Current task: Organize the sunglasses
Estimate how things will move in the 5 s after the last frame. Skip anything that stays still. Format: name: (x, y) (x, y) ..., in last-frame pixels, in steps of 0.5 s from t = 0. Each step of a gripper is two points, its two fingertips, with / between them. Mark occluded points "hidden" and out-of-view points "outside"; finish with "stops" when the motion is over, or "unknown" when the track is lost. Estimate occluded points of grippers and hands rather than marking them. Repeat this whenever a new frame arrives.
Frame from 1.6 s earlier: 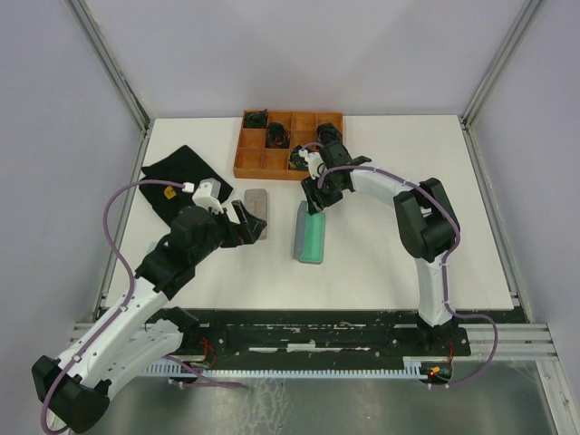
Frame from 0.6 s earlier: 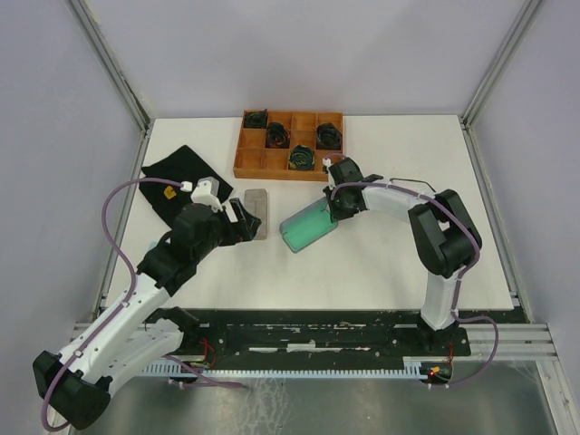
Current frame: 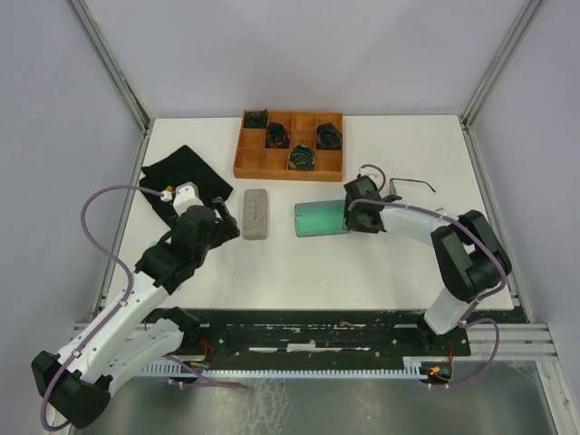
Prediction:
light blue cleaning cloth: (169, 262) (169, 262) (169, 262) (172, 260) (183, 258) (200, 264) (216, 268) (217, 268) (218, 267) (218, 267) hidden
robot's left gripper: (204, 232)/(232, 220) (172, 241)/(194, 220) (169, 256)/(183, 237) (174, 245)/(178, 238) (188, 245)/(188, 245) (226, 262)/(226, 262) (227, 267)/(227, 267) (252, 268)/(252, 268) (219, 258)/(237, 250) (218, 269)/(233, 264) (229, 267)/(229, 267)
robot's right gripper: (348, 226)/(363, 227) (353, 219)/(371, 222) (355, 232)/(375, 233) (355, 234)/(374, 236) (355, 234)/(375, 235) (359, 235)/(380, 236) (361, 234)/(381, 235) (360, 234)/(381, 235) (361, 237)/(382, 238) stops

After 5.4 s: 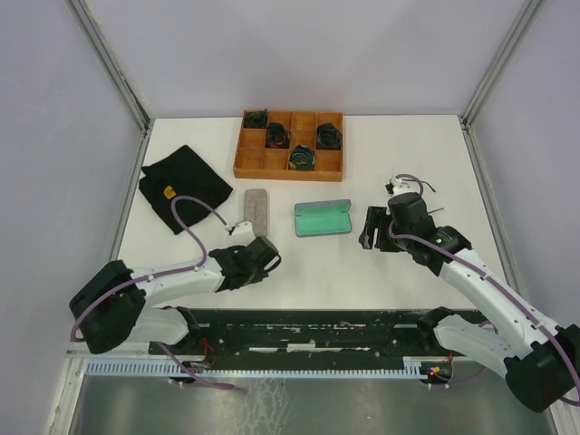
light blue cleaning cloth: hidden (314, 278) (308, 275) (306, 275) (298, 287) (297, 290) (299, 289) (305, 288) (311, 287) stops
robot's left gripper: (257, 272)/(257, 272) (327, 282)/(331, 282) (301, 268)/(314, 267) (301, 276)/(314, 278) (281, 292)/(296, 295) (279, 294)/(292, 296) (281, 290)/(294, 292) (274, 278)/(289, 279) (269, 271)/(283, 271) (284, 258)/(297, 261) (288, 262)/(298, 268)
robot's right gripper: (360, 239)/(382, 240) (364, 241)/(387, 241) (363, 245)/(386, 244) (353, 252)/(374, 251) (343, 263)/(363, 261) (317, 281)/(325, 280) (304, 295)/(306, 295) (318, 290)/(319, 289) (337, 287)/(342, 285) (340, 273)/(355, 267) (346, 277)/(364, 272)

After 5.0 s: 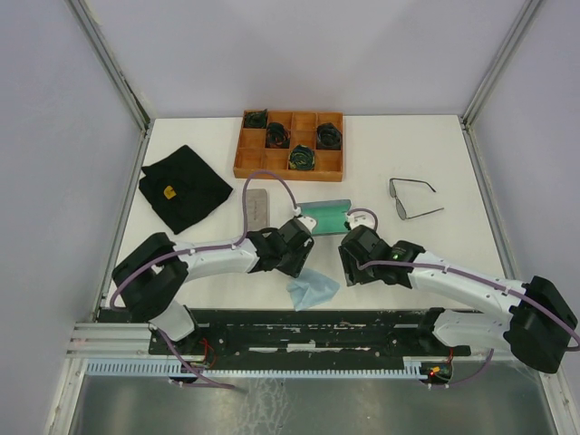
robot's left gripper: (288, 263)/(299, 269) (293, 267)/(302, 273) (299, 270)/(299, 270) (297, 271)/(297, 271) (292, 275)/(292, 275) (290, 276)/(290, 276) (290, 276)/(290, 276) (290, 277)/(290, 277) (290, 277)/(290, 277) (290, 276)/(290, 276) (298, 261)/(298, 261)
robot's right gripper: (347, 277)/(364, 273) (349, 279)/(366, 275) (350, 280)/(368, 275) (338, 280)/(355, 275) (320, 279)/(336, 274) (320, 281)/(333, 277) (317, 280)/(331, 276) (320, 278)/(333, 274) (323, 278)/(331, 276) (323, 279)/(323, 279) (335, 261)/(335, 261)

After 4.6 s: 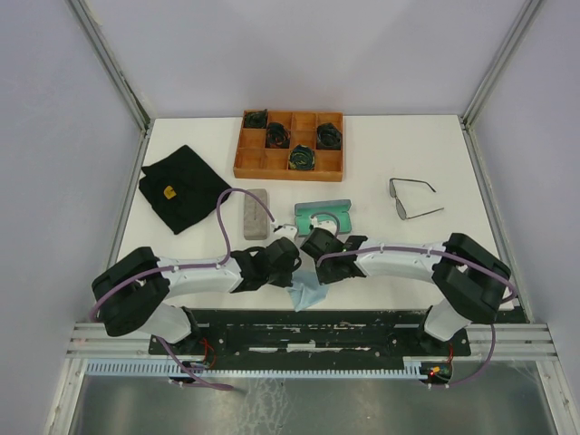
light blue cleaning cloth: (307, 289) (314, 280) (321, 270) (321, 284) (322, 285) (322, 270) (322, 270) (322, 266) (323, 266) (323, 271) (323, 274)
robot's left gripper: (290, 276)/(290, 276) (299, 254)/(299, 254) (303, 248)/(303, 248) (300, 267)/(300, 267) (302, 268)/(302, 268) (304, 251)/(304, 251) (305, 252)/(305, 252) (306, 249)/(306, 249) (303, 255)/(303, 255) (305, 258)/(305, 258) (307, 263)/(307, 263)
robot's right gripper: (325, 278)/(325, 278) (340, 252)/(340, 252) (342, 254)/(342, 254) (344, 277)/(344, 277) (341, 269)/(341, 269) (339, 248)/(339, 248) (340, 250)/(340, 250) (336, 243)/(336, 243) (341, 245)/(341, 245) (342, 257)/(342, 257) (344, 265)/(344, 265)

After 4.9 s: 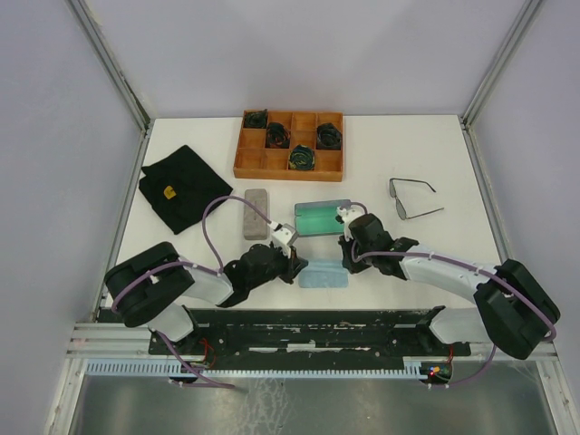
robot's left gripper: (307, 262)/(307, 262) (306, 268)/(307, 269) (302, 278)/(305, 280) (286, 276)/(295, 281) (284, 269)/(293, 271) (290, 271)/(299, 271) (293, 270)/(301, 269) (295, 270)/(299, 270) (298, 270)/(298, 270) stops
robot's right gripper: (344, 264)/(344, 264) (343, 271)/(345, 270) (344, 281)/(353, 278) (350, 269)/(362, 265) (339, 261)/(353, 257) (339, 257)/(354, 254) (340, 259)/(354, 255) (338, 261)/(353, 258) (332, 264)/(350, 261) (331, 266)/(342, 264) (334, 266)/(338, 266)

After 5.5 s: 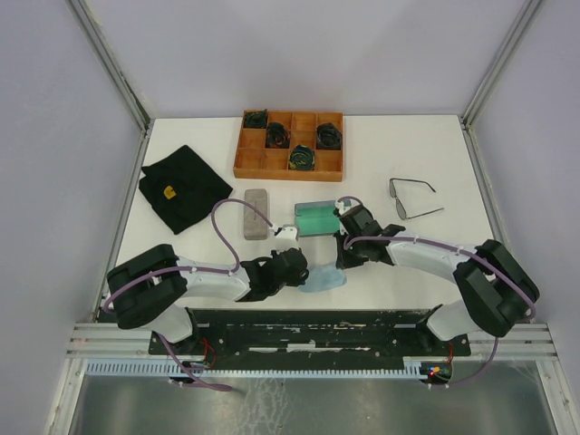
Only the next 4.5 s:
light blue cleaning cloth: (323, 278) (324, 267) (324, 257) (323, 244) (326, 233) (326, 227) (325, 223) stops
robot's left gripper: (302, 269)/(302, 269) (300, 262)/(300, 262) (304, 245)/(304, 245) (302, 232)/(302, 232) (306, 222)/(306, 222) (306, 216)/(306, 216) stops
robot's right gripper: (337, 265)/(337, 265) (341, 252)/(341, 252) (341, 247)/(341, 247) (337, 235)/(337, 235) (341, 222)/(341, 222) (343, 212)/(343, 212) stops

